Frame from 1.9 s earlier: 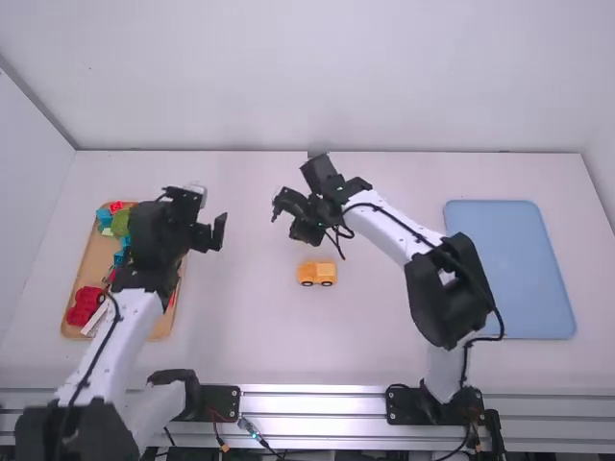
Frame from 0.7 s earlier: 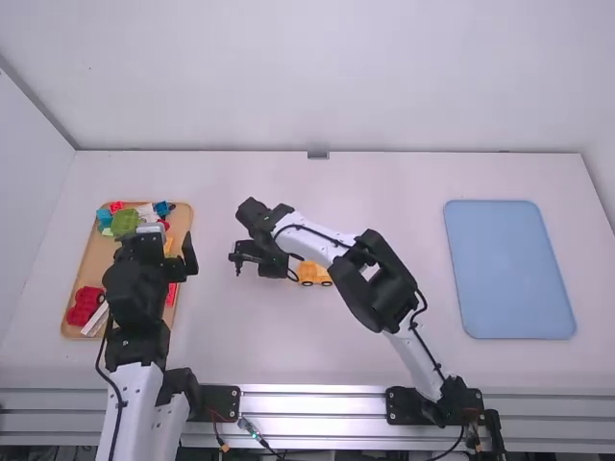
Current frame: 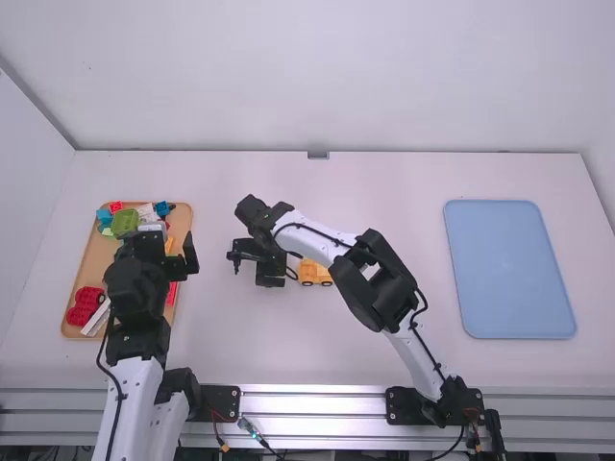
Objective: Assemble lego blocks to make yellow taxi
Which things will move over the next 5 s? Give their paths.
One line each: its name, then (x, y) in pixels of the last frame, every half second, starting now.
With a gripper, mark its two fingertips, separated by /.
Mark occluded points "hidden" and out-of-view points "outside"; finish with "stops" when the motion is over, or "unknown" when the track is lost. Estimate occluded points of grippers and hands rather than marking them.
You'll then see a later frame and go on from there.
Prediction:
robot's left gripper: (143, 236)/(189, 233) (178, 235)/(218, 244) (246, 233)/(265, 262) (271, 250)/(278, 283) (277, 251)/(284, 279) (277, 264)/(280, 276) (272, 264)/(278, 270) (274, 264)/(282, 261) (269, 278)/(271, 270) (271, 283)/(272, 263) (265, 294)/(274, 261)
robot's right gripper: (270, 284)/(271, 250) (280, 212)/(290, 178) (328, 211)/(351, 182) (360, 207)/(390, 189) stops

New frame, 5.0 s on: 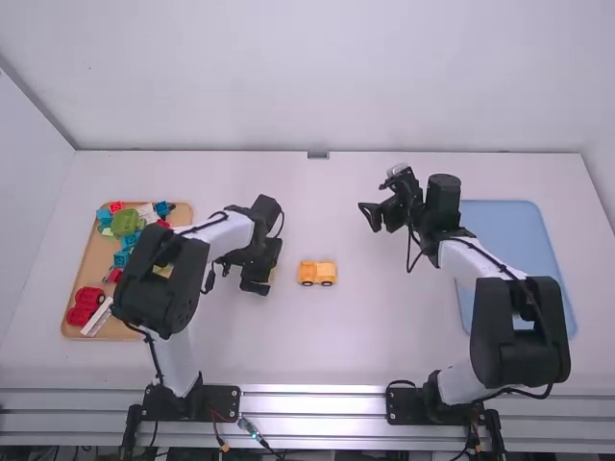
robot's left gripper: (265, 294)/(274, 261) (242, 242)/(272, 216) (233, 199)/(270, 214) (259, 214)/(264, 244) (274, 243)/(270, 278) (271, 258)/(272, 285) (270, 264)/(272, 286) (271, 270)/(272, 280) (271, 267)/(272, 277) (271, 267)/(273, 276) (272, 262)/(274, 270)
robot's right gripper: (359, 204)/(389, 186) (358, 204)/(387, 186) (341, 210)/(369, 189) (326, 218)/(352, 194) (314, 225)/(338, 199) (347, 226)/(375, 201) (346, 235)/(372, 210) (346, 235)/(372, 209) (338, 253)/(355, 222) (335, 256)/(350, 224) (336, 268)/(348, 234)

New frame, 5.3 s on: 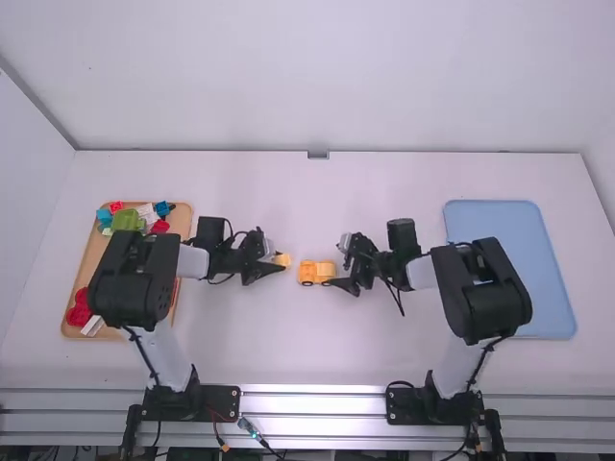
small yellow lego block: (282, 260) (296, 266) (301, 266) (307, 267) (309, 268) stops
robot's left gripper: (282, 257)/(284, 266) (297, 263)/(298, 272) (305, 263)/(306, 272) (306, 262)/(307, 272) (310, 265)/(310, 274) (310, 265)/(310, 275) (310, 261)/(310, 280) (310, 266)/(311, 275) (313, 249)/(313, 285) (317, 267)/(317, 267) (315, 268)/(315, 268)
robot's right gripper: (329, 280)/(337, 247) (319, 284)/(324, 249) (317, 286)/(320, 253) (318, 283)/(319, 260) stops

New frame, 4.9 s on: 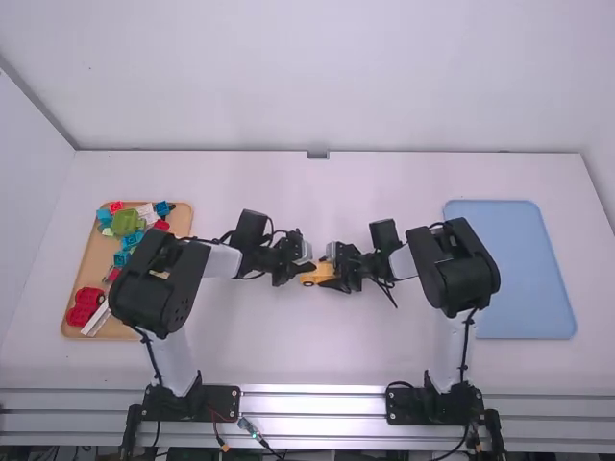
robot's left gripper: (315, 269)/(315, 269) (317, 270)/(317, 270) (315, 270)/(315, 270) (266, 203)/(287, 233) (216, 206)/(252, 213) (154, 232)/(194, 227) (159, 232)/(176, 234) (162, 239)/(174, 242) (151, 248)/(166, 250) (161, 246)/(173, 248) (165, 248)/(172, 250)
robot's right gripper: (319, 283)/(319, 262) (319, 283)/(319, 262) (318, 284)/(319, 262) (319, 287)/(321, 256) (331, 288)/(337, 258) (342, 267)/(349, 231) (356, 261)/(365, 226) stops

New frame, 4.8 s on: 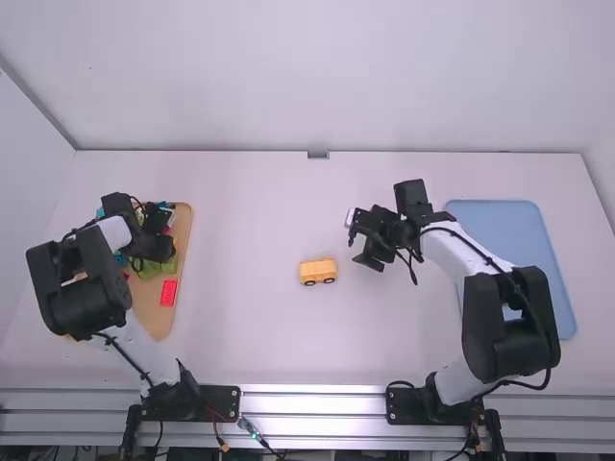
orange-yellow lego roof block: hidden (173, 243) (224, 221) (269, 262) (277, 279) stops
robot's left gripper: (163, 249)/(174, 252) (167, 249)/(175, 251) (213, 223)/(220, 228) (270, 264)/(271, 272) (272, 273)/(273, 281) (270, 262)/(274, 297) (273, 259)/(276, 295) (272, 258)/(277, 295) (274, 263)/(279, 294) (277, 278)/(278, 288) (277, 277)/(278, 287)
robot's right gripper: (354, 259)/(363, 223) (354, 259)/(363, 223) (352, 257)/(360, 221) (351, 258)/(359, 222) (350, 260)/(358, 224) (349, 260)/(356, 224) (349, 260)/(356, 224) (348, 262)/(355, 226) (348, 263)/(355, 227) (347, 259)/(354, 223) (334, 282)/(338, 244)

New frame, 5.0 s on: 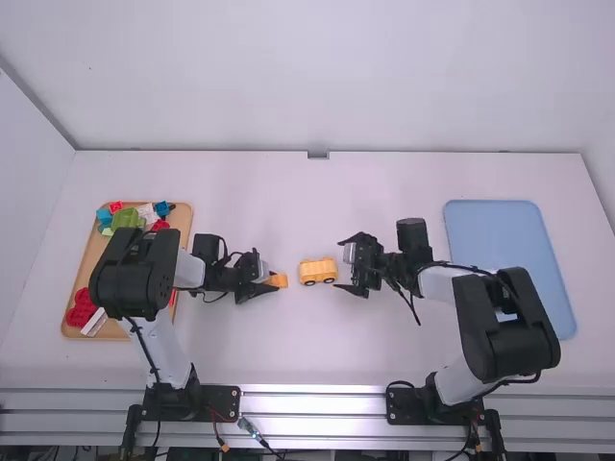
orange-yellow lego roof block: (275, 281) (280, 279) (280, 279) (280, 275) (283, 264) (305, 263) (311, 266) (314, 267) stops
robot's left gripper: (277, 277)/(278, 287) (283, 275)/(284, 285) (283, 274)/(284, 284) (283, 270)/(284, 280) (285, 260)/(286, 271) (308, 260)/(308, 270) (316, 263)/(316, 273) stops
robot's right gripper: (334, 282)/(338, 244) (323, 281)/(323, 245) (318, 285)/(317, 250) (315, 284)/(314, 259) (318, 283)/(317, 262) stops

